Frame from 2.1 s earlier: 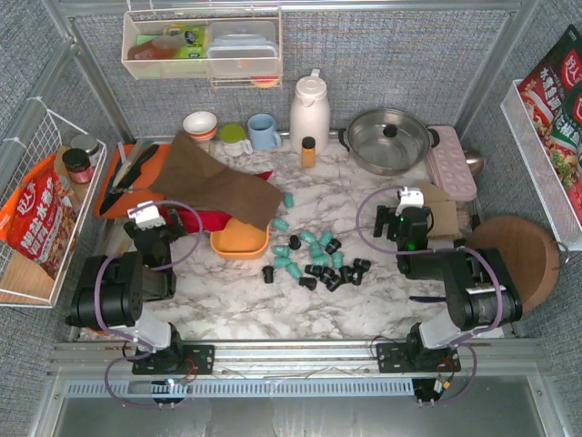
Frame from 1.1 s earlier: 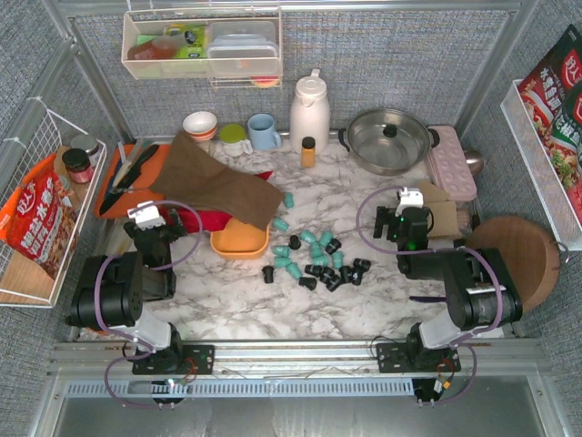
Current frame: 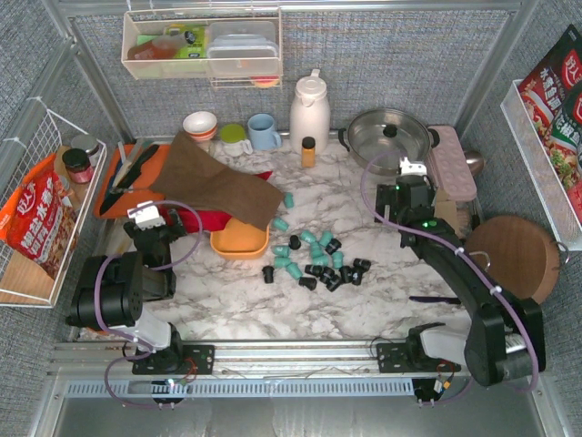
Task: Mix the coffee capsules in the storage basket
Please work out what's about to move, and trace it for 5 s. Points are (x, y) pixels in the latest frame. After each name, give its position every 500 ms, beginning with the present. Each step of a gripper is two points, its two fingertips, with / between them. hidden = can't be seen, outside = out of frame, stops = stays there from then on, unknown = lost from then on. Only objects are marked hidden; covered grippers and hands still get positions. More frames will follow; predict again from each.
brown cloth: (211, 182) (211, 182) (211, 182) (211, 182) (211, 182) (211, 182) (211, 182) (209, 181) (195, 172) (177, 162) (179, 164)
robot's left gripper: (146, 222)/(175, 213) (139, 208)/(170, 199) (120, 191)/(146, 170) (171, 171)/(203, 165) (243, 184)/(274, 191) (268, 194)/(291, 200) (268, 202)/(277, 204) (270, 186)/(270, 186) (205, 143)/(205, 143) (104, 88)/(104, 88) (131, 98)/(132, 98)
robot's right gripper: (384, 208)/(417, 209) (372, 213)/(405, 213) (363, 212)/(396, 210) stops

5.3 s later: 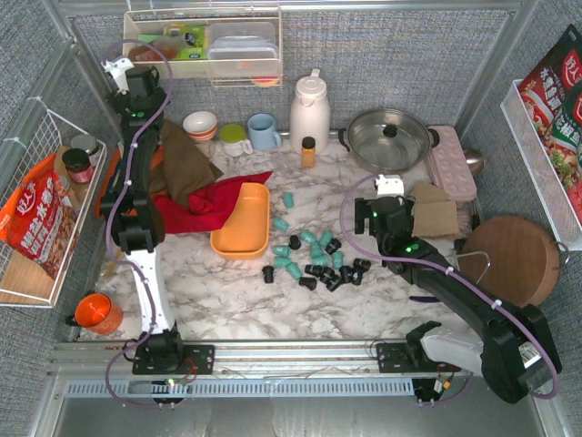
red cloth: (197, 205) (197, 205) (197, 205) (197, 205) (188, 198) (167, 181) (146, 165) (148, 162) (154, 171) (155, 182) (148, 184)
robot's left gripper: (128, 112)/(153, 95) (143, 126)/(175, 112) (222, 191)/(251, 193) (221, 205)/(244, 214) (215, 193)/(215, 193) (130, 107)/(130, 107) (104, 74)/(104, 74) (108, 88)/(108, 88) (123, 154)/(143, 146) (132, 137)/(163, 123) (195, 213)/(219, 205)

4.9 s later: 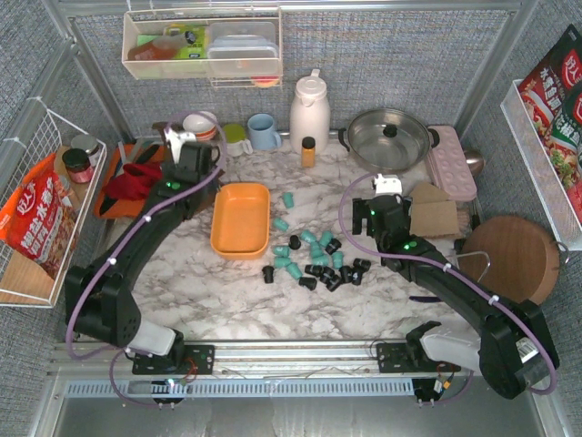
orange storage basket: (240, 220) (240, 219) (241, 208) (238, 175) (236, 190) (235, 198) stops
robot's left gripper: (182, 189)/(208, 181) (205, 233)/(224, 227) (218, 223)/(218, 223) (213, 184)/(213, 184) (219, 207)/(219, 207) (210, 214)/(213, 214) (203, 212)/(214, 210) (175, 184)/(207, 177) (184, 196)/(215, 196) (186, 197)/(216, 201) (175, 195)/(207, 196)
robot's right gripper: (360, 216)/(393, 215) (360, 216)/(392, 215) (360, 217)/(392, 215) (359, 217)/(392, 215) (359, 217)/(391, 216) (359, 218)/(391, 216) (359, 218)/(391, 216) (353, 219)/(385, 217) (322, 226)/(347, 215) (286, 223)/(304, 210) (288, 236)/(303, 228)

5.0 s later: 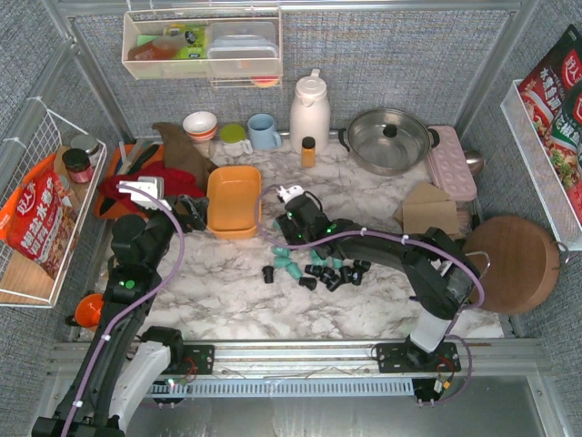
black coffee capsule: (295, 242) (295, 242) (295, 240) (301, 223) (305, 212) (301, 214) (297, 216) (269, 210) (240, 205) (236, 204) (236, 204)
robot's left gripper: (176, 195)/(208, 196) (177, 197)/(208, 198) (184, 200)/(214, 202) (238, 196)/(263, 210) (286, 201)/(300, 227) (294, 204)/(306, 231) (299, 208)/(306, 222) (272, 186)/(282, 195) (228, 182)/(250, 184) (226, 174)/(254, 176) (251, 177)/(274, 190)
robot's right gripper: (288, 236)/(303, 228) (289, 238)/(299, 233) (293, 237)/(295, 235) (310, 215)/(316, 213) (307, 208)/(312, 207) (298, 216)/(302, 214) (293, 216)/(298, 214) (311, 215)/(328, 210) (300, 237)/(315, 227) (300, 242)/(308, 234) (303, 224)/(310, 219)

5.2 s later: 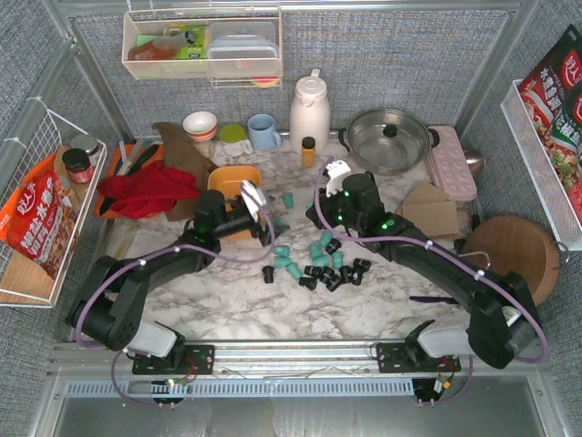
teal coffee capsule: hidden hidden (286, 220) hidden hidden (251, 207) stops
robot's left gripper: (276, 200)/(290, 227) (291, 207)/(302, 239) (292, 210)/(299, 230) (276, 193)/(286, 208) (241, 181)/(255, 188) (227, 176)/(254, 185) (229, 173)/(256, 181) (231, 173)/(258, 181) (234, 174)/(260, 182) (270, 189)/(288, 212) (297, 209)/(305, 242)
robot's right gripper: (307, 213)/(314, 209) (291, 218)/(297, 216) (285, 222)/(290, 220) (294, 217)/(310, 212) (315, 245)/(333, 238) (308, 263)/(325, 253) (312, 262)/(328, 254) (310, 266)/(325, 258) (310, 263)/(324, 255) (313, 238)/(328, 231) (310, 233)/(325, 227)

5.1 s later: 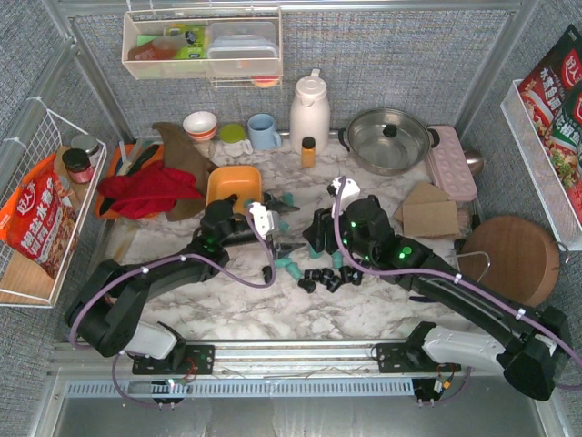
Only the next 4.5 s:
teal coffee capsule: hidden hidden hidden hidden hidden hidden (288, 219) (275, 220) (252, 222) (251, 222)
robot's left gripper: (300, 210)/(307, 244) (305, 216)/(310, 247) (307, 226)/(309, 242) (305, 225)/(307, 239) (304, 219)/(308, 239) (304, 221)/(307, 237) (302, 218)/(306, 230) (261, 184)/(268, 193) (240, 179)/(263, 197) (233, 166)/(259, 182)
robot's right gripper: (306, 233)/(320, 226) (292, 235)/(306, 229) (289, 233)/(302, 228) (288, 231)/(301, 227) (282, 228)/(294, 225) (282, 229)/(300, 225) (295, 228)/(316, 223) (306, 233)/(329, 227) (301, 258)/(319, 250) (303, 270)/(321, 265)

